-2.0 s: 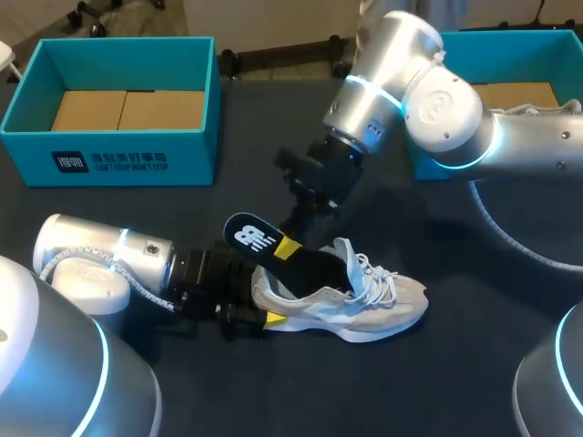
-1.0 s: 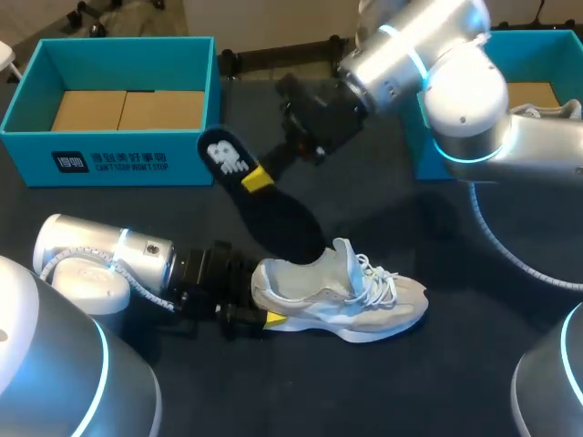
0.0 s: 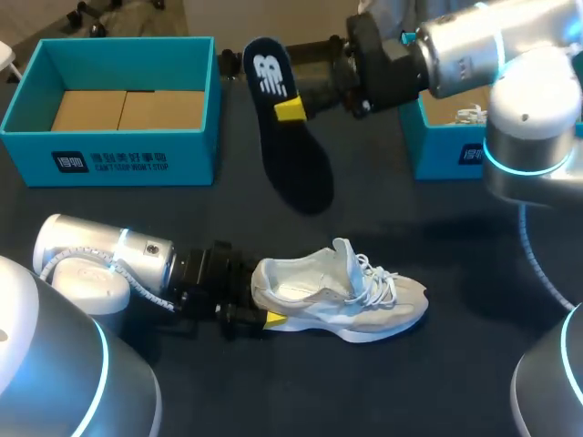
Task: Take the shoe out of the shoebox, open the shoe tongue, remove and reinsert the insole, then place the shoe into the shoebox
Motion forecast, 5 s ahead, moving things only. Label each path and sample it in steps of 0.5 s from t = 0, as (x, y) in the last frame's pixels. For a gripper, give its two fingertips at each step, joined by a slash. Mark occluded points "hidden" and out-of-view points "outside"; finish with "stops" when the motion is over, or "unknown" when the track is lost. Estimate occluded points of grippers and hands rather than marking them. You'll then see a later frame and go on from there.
black and blue insole: (290, 128) (316, 110) (327, 104) (343, 97) (378, 102) (411, 111) (430, 121) (438, 139) stops
robot's left gripper: (288, 282)/(285, 318) (288, 282)/(285, 318) (288, 282)/(285, 318) (288, 282)/(285, 318) (288, 282)/(285, 318) (288, 282)/(285, 318) (288, 282)/(285, 318) (288, 282)/(285, 318) (288, 279)/(285, 316) (278, 275)/(274, 315) (266, 279)/(261, 318)
robot's right gripper: (277, 113)/(277, 112) (310, 91)/(310, 90) (314, 92)/(314, 91) (331, 70)/(331, 70) (379, 87)/(379, 86) (403, 85)/(403, 85) (429, 107)/(429, 106) (434, 117)/(434, 117) stops

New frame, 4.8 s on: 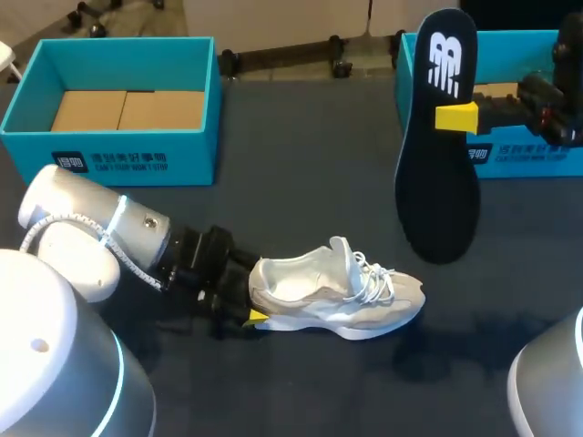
white and beige sneaker: (335, 295) (335, 295) (335, 295) (335, 295) (335, 295) (335, 295) (335, 295) (335, 295) (335, 295) (333, 285) (323, 274)
robot's left gripper: (271, 279)/(265, 318) (259, 275)/(255, 313) (255, 268)/(253, 308) (253, 267)/(255, 309) (259, 262)/(259, 304) (270, 246)/(270, 289) (288, 226)/(287, 269) (310, 242)/(312, 282) (317, 257)/(318, 272) (318, 257)/(318, 259) (312, 240)/(311, 242)

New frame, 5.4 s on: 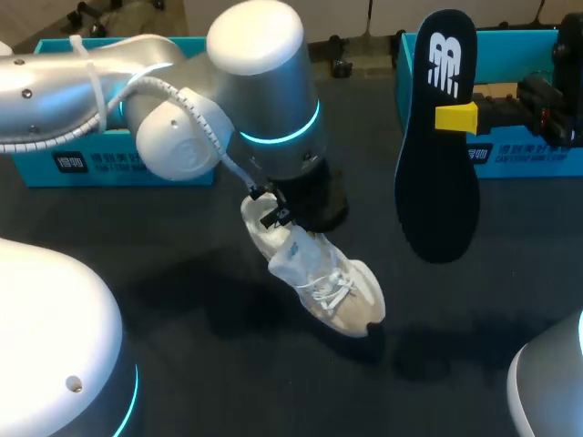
white and beige sneaker: (314, 266) (302, 289) (293, 311) (286, 314) (285, 312) (288, 312) (294, 311) stops
black and blue insole: (439, 139) (439, 139) (439, 139) (439, 139) (439, 139) (439, 139) (439, 139) (439, 139) (439, 139) (439, 139) (426, 129)
robot's left gripper: (313, 231)/(311, 233) (309, 248)/(307, 249) (307, 277)/(304, 277) (300, 285)/(297, 285) (298, 284)/(295, 284) (309, 287)/(306, 287) (326, 285)/(318, 284) (345, 251)/(299, 254) (326, 181)/(282, 199) (309, 151)/(281, 180) (298, 132)/(286, 168)

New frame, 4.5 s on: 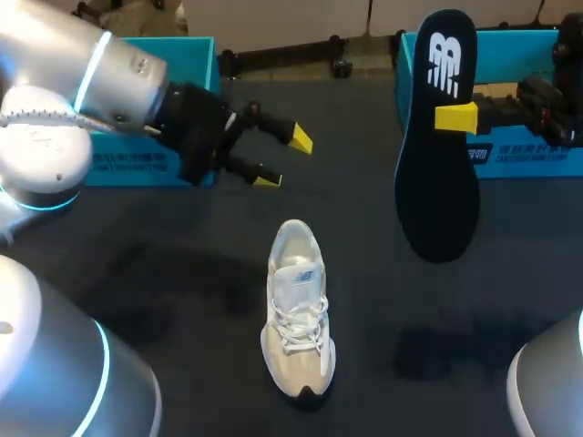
black and blue insole: (439, 139) (426, 129) (414, 119) (400, 111) (382, 112) (363, 115) (344, 126) (338, 130) (335, 132) stops
robot's left gripper: (309, 151)/(281, 180) (298, 132)/(286, 168) (284, 122)/(281, 160) (279, 124)/(278, 161) (279, 113)/(282, 150) (284, 112)/(288, 150) (292, 110)/(295, 150) (294, 109)/(298, 149) (308, 114)/(310, 147) (320, 119)/(321, 142) (329, 121)/(330, 136)
robot's right gripper: (434, 118)/(434, 118) (434, 119)/(434, 119) (418, 98)/(418, 98) (394, 82)/(394, 82) (365, 86)/(365, 87) (353, 88)/(353, 89) (330, 101)/(330, 102) (327, 101)/(327, 102) stops

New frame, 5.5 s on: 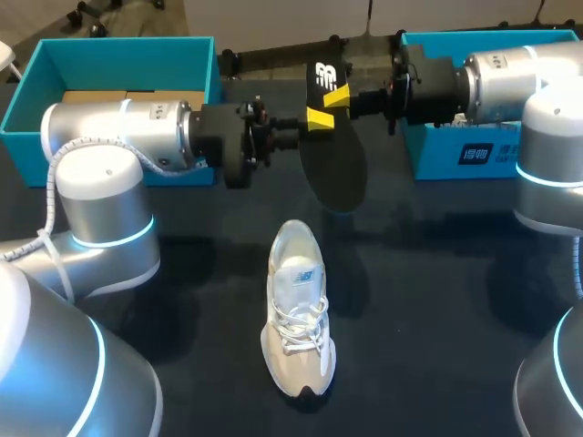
black and blue insole: (332, 134) (332, 130) (306, 137) (277, 137) (263, 128) (260, 112) (257, 102) (257, 108) (260, 125) (265, 145) (273, 157)
robot's left gripper: (333, 124)/(333, 134) (334, 130)/(334, 133) (313, 133)/(313, 136) (274, 136)/(274, 140) (263, 123)/(263, 127) (264, 113)/(264, 117) (256, 107)/(255, 110) (256, 104)/(255, 105) (258, 126)/(257, 125) (267, 128)/(267, 126) (274, 137)/(274, 135)
robot's right gripper: (324, 104)/(324, 105) (324, 102)/(324, 107) (339, 100)/(336, 129) (354, 106)/(349, 141) stops

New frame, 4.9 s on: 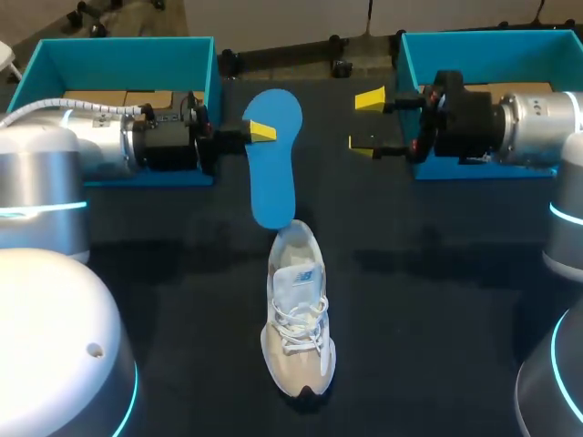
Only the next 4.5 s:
robot's right gripper: (355, 106)/(349, 141) (344, 88)/(353, 129) (332, 58)/(361, 102) (300, 56)/(350, 92) (279, 58)/(337, 81) (243, 75)/(307, 83) (221, 90)/(285, 92) (244, 85)/(307, 92) (273, 101)/(331, 118) (291, 111)/(340, 135)

